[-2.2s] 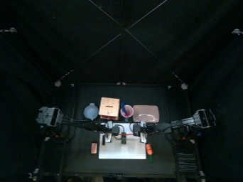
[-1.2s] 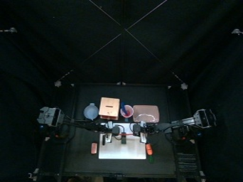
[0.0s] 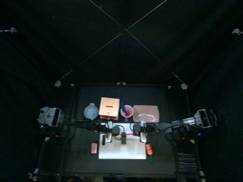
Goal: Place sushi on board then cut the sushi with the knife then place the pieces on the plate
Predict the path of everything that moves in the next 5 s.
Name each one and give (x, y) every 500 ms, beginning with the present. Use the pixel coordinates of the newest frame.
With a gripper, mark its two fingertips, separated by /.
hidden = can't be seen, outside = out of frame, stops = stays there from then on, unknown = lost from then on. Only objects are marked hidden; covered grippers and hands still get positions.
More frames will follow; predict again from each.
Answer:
red knife with black handle: (128, 134) (128, 134) (127, 135) (128, 133) (128, 133) (128, 136) (127, 137) (127, 137) (127, 137) (127, 138) (127, 140)
left gripper: (115, 133)/(115, 135) (115, 134)/(115, 136) (115, 134)/(115, 136) (116, 132)/(116, 134) (116, 133)/(116, 134) (115, 135)/(115, 137) (115, 136)/(115, 138) (115, 136)/(115, 138) (115, 137)/(115, 139) stops
right gripper: (136, 133)/(136, 136) (136, 133)/(136, 136) (136, 134)/(136, 137) (136, 132)/(136, 135) (136, 132)/(136, 135) (137, 134)/(137, 137) (137, 135)/(137, 138) (136, 135)/(136, 139) (136, 136)/(136, 139) (136, 137)/(136, 140) (136, 138)/(136, 141)

